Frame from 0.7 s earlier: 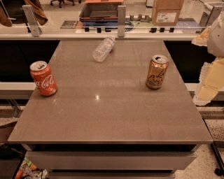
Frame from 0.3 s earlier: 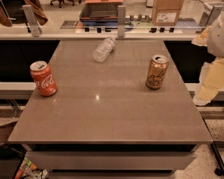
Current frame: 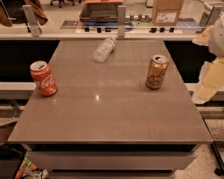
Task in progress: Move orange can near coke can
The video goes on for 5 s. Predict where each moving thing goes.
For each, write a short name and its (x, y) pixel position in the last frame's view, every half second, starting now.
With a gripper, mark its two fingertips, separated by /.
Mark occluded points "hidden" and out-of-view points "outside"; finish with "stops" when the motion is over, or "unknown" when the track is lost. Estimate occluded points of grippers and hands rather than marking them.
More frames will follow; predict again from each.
robot gripper: (196, 101)/(193, 41) (190, 97)/(193, 40) (183, 97)/(191, 45) (174, 94)/(188, 49) (166, 91)/(185, 53) (160, 87)/(179, 54) (155, 84)/(173, 55) (152, 79)/(166, 56) (148, 73)/(159, 58) (148, 72)/(158, 58) (147, 72)/(157, 59)

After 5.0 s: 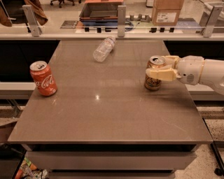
orange LaCroix can: (155, 73) (145, 69) (135, 65) (120, 68) (105, 71) (92, 75) (86, 77) (80, 78) (75, 77) (73, 77) (71, 78)
robot gripper: (147, 72)/(157, 59) (137, 69)/(147, 54) (127, 65)/(138, 50) (111, 68)/(122, 53) (95, 71)/(106, 56) (82, 75)/(92, 59) (75, 78)/(83, 62) (69, 80)/(77, 63) (64, 79)/(71, 62) (62, 78)/(70, 62) (61, 78)/(69, 62)

